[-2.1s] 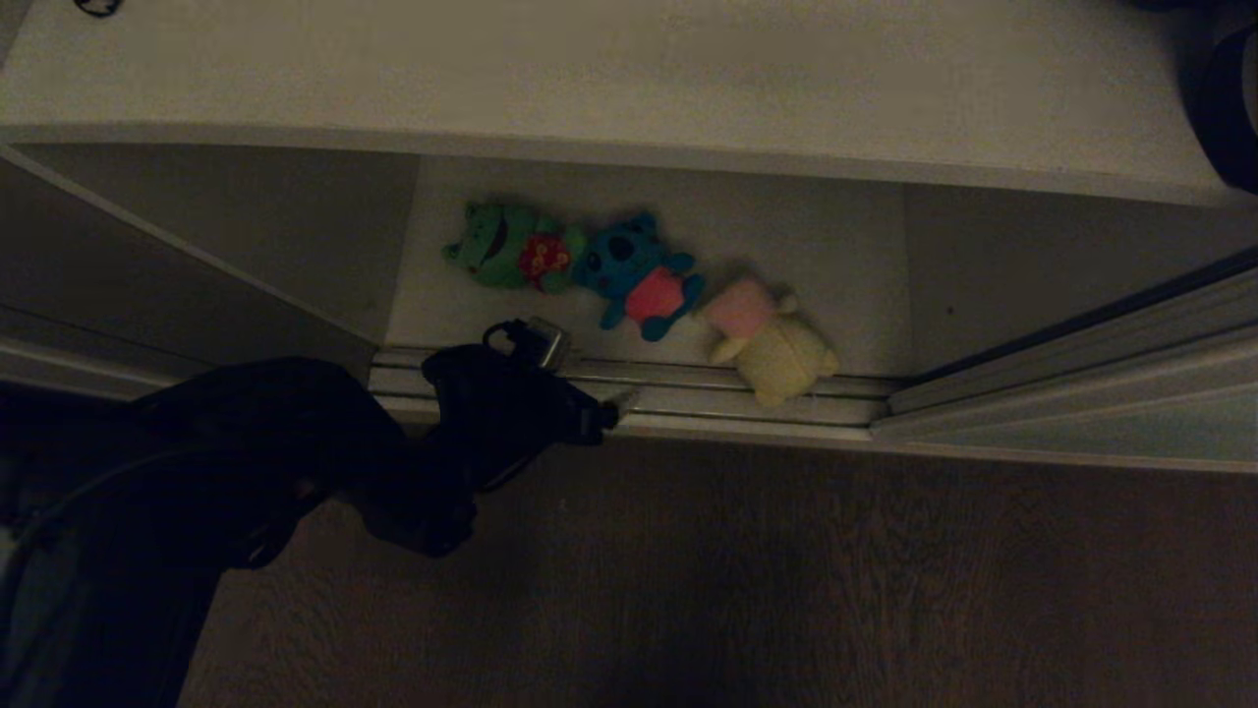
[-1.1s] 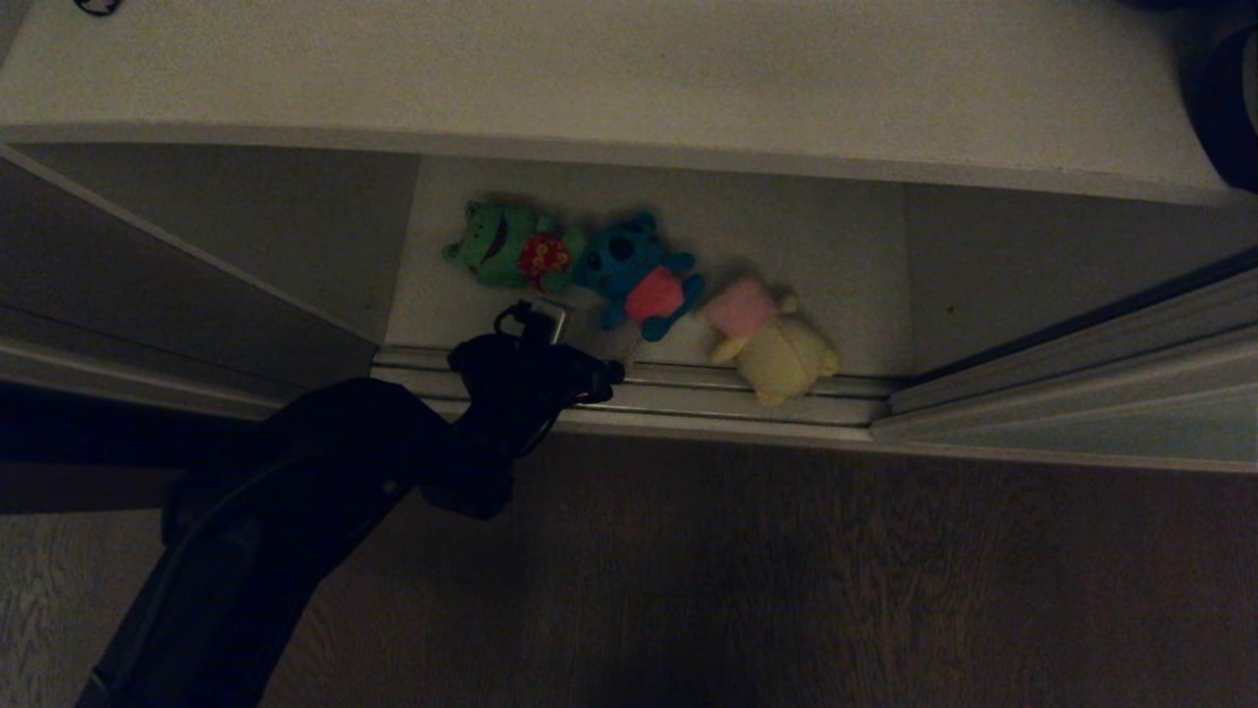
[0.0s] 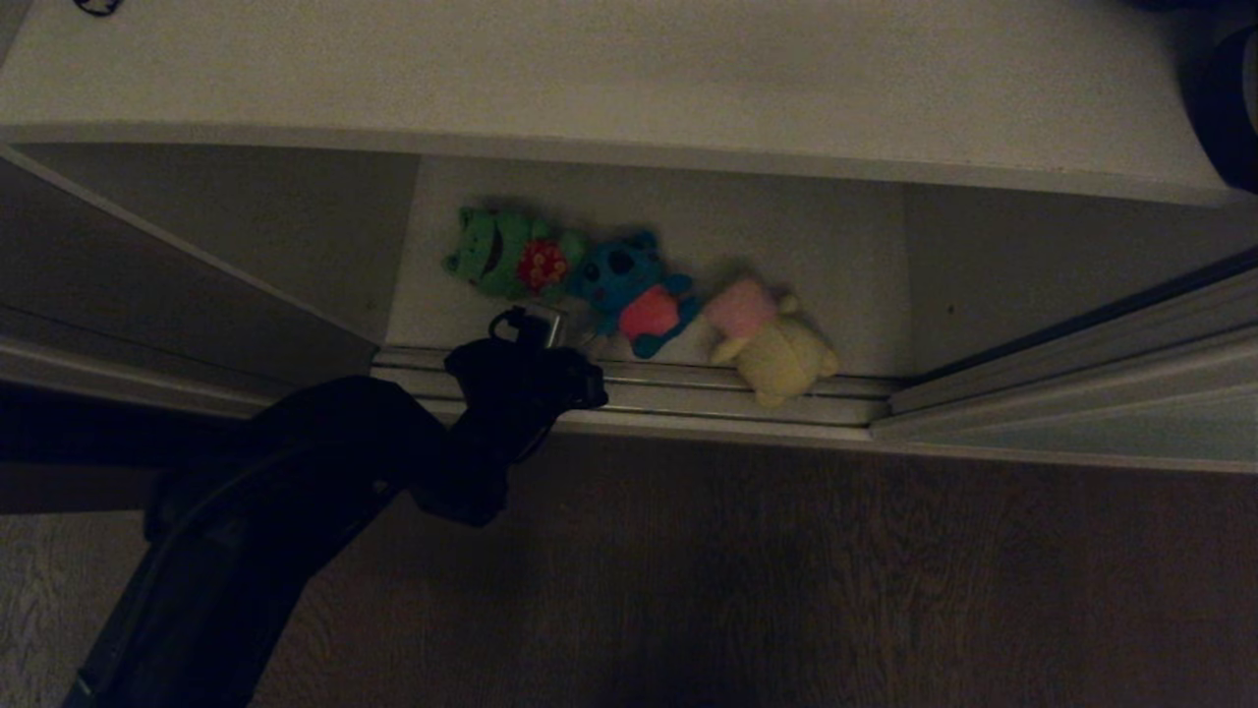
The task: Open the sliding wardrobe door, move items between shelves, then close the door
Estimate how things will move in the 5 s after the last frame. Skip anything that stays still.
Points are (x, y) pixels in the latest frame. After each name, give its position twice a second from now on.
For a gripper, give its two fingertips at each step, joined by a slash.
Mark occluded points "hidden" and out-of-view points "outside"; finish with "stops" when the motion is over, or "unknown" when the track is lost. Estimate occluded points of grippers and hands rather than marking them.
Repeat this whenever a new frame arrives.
blue plush koala with pink shirt: (633, 293) (618, 278) (620, 305) (569, 351) (497, 404) (389, 490) (329, 489) (299, 489) (275, 456) (177, 461) (103, 423)
yellow plush toy with pink head: (769, 342) (769, 342) (769, 342) (769, 342) (769, 342) (769, 342) (767, 336) (762, 296) (761, 285) stops
robot's left gripper: (597, 331)/(598, 331) (578, 291)/(579, 291) (585, 326)/(586, 326) (553, 356)/(554, 356) (444, 428)/(446, 428) (297, 531)/(299, 531) (210, 544)/(212, 545) (165, 544)/(167, 545) (130, 516)/(132, 516) outside outside

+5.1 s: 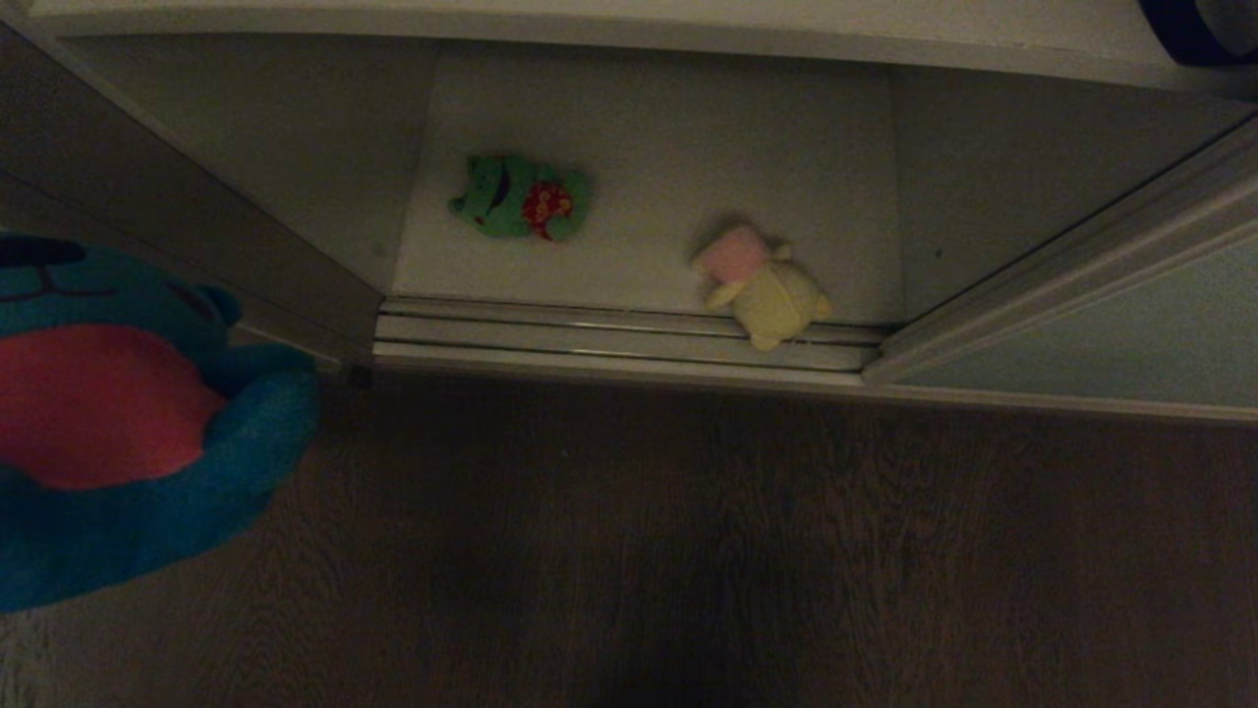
blue plush koala with pink shirt: (94, 417) (109, 446) (71, 324) (52, 166) (69, 48) (71, 59) (84, 74) (107, 111) (131, 144) (151, 187) (170, 216)
yellow plush toy with pink head: (761, 285) (761, 285) (761, 285) (761, 285) (761, 285) (758, 295) (751, 320) (741, 354) (735, 383) (734, 394) (736, 411)

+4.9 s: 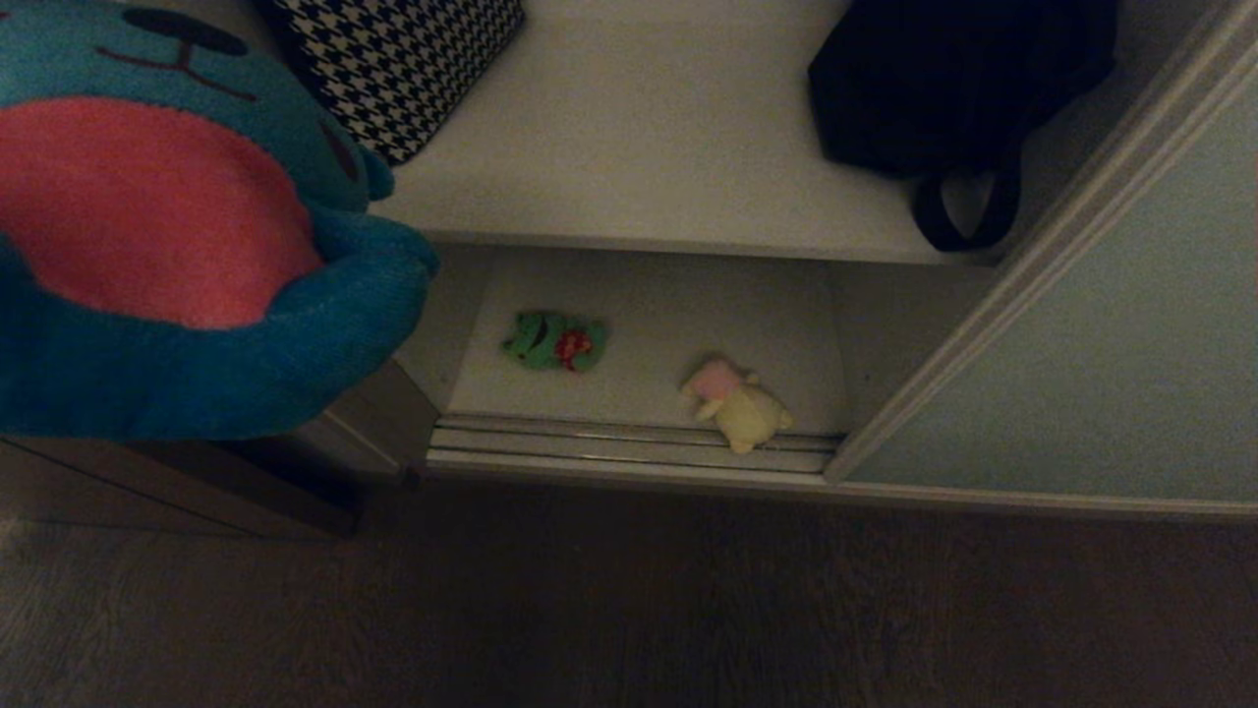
blue plush koala with pink shirt: (167, 212) (191, 238) (306, 226) (495, 194) (549, 143) (543, 123) (531, 118) (530, 116) (519, 109) (521, 111) (523, 132)
yellow plush toy with pink head: (735, 405) (744, 451) stops
robot's left gripper: outside outside (92, 189)/(93, 189) (415, 156)/(417, 157) (486, 101)/(488, 101) (504, 114)/(505, 113) (493, 118)/(494, 117) (487, 136)/(489, 136) (457, 91)/(458, 91) (462, 88)/(464, 88) (464, 132)/(500, 131)

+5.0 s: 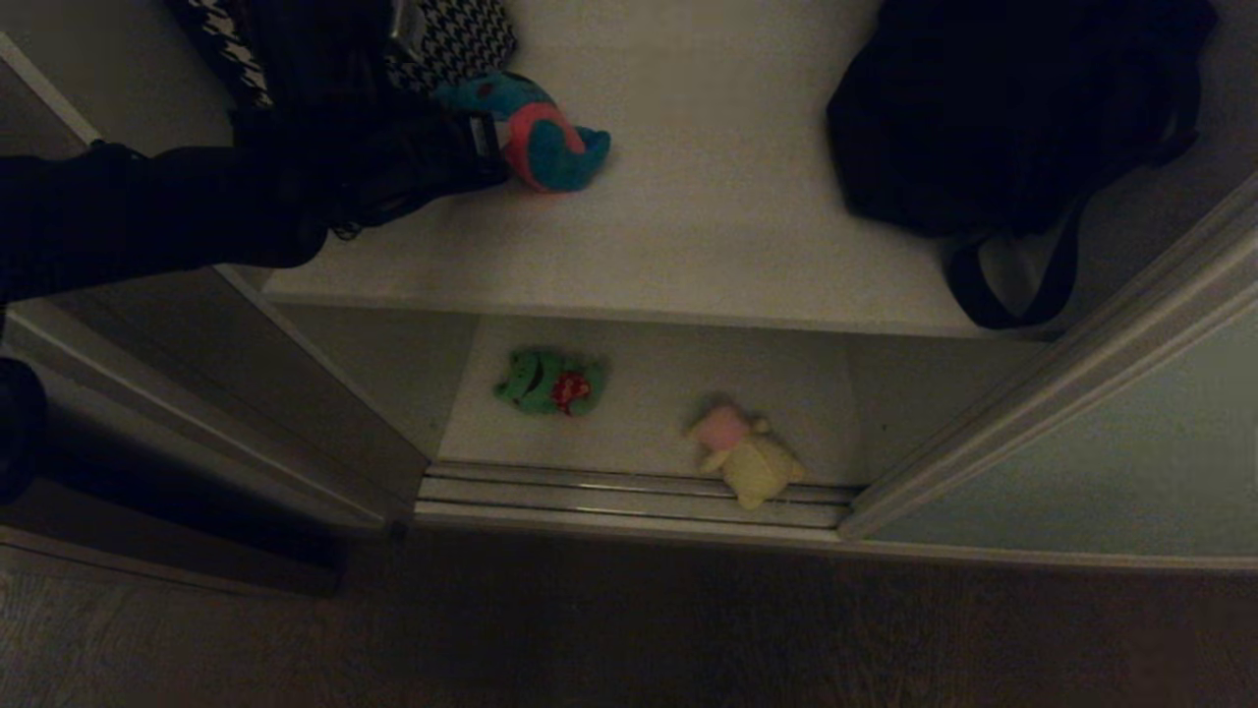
blue plush koala with pink shirt: (523, 132) (510, 143) (504, 146) (502, 146) (501, 146) (501, 146) (503, 137) (509, 110) (507, 98) (489, 50) (460, 6)
yellow plush toy with pink head: (745, 454) (745, 454) (745, 454) (745, 454) (745, 454) (745, 454) (744, 445) (739, 417) (739, 409) (745, 387) (753, 356)
robot's left gripper: (464, 132)/(500, 131) (414, 121)/(490, 126) (362, 101)/(432, 106) (281, 69)/(283, 69) (28, 160)/(31, 160) outside outside outside outside outside outside

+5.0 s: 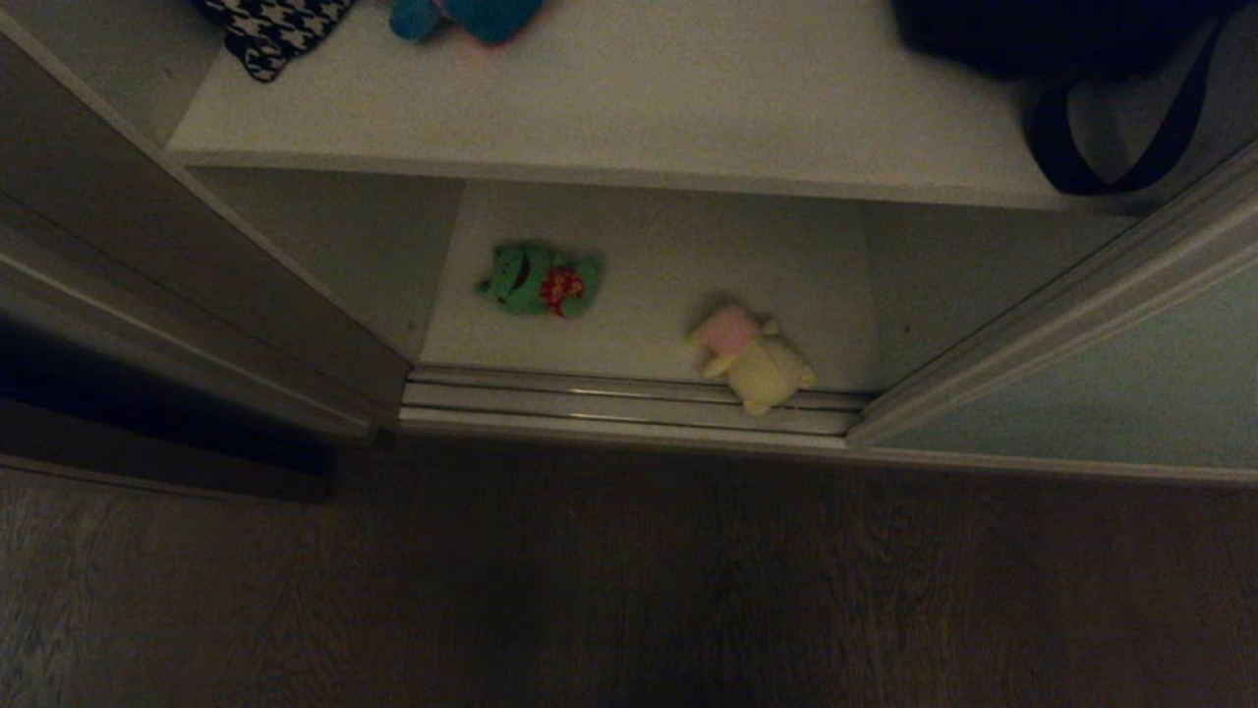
yellow plush toy with pink head: (753, 356) (762, 326) (765, 319) (767, 317) (767, 317) (767, 317) (767, 317) (767, 317) (767, 317) (769, 339) (771, 354)
robot's left gripper: outside outside outside (448, 612)/(449, 614) (603, 471)/(604, 472) (644, 427)/(673, 443) (663, 370)/(716, 400) (667, 341)/(724, 380) stops

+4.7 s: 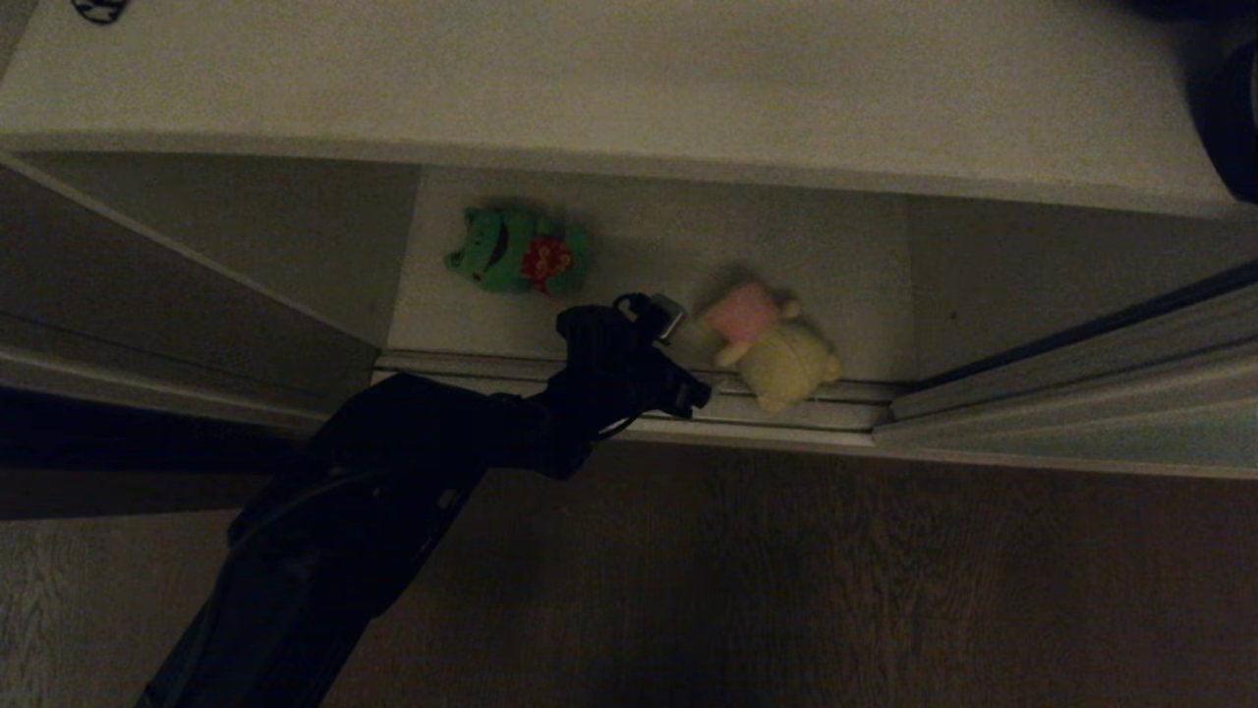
robot's left gripper: (669, 334)/(726, 373) (675, 337)/(731, 377) (685, 342)/(739, 385) (696, 362)/(745, 408) (701, 366)/(750, 414) (712, 378)/(735, 398) (721, 375)/(722, 376) (706, 346)/(707, 346) (705, 344)/(706, 345) (721, 344)/(744, 358) (726, 365)/(769, 401)

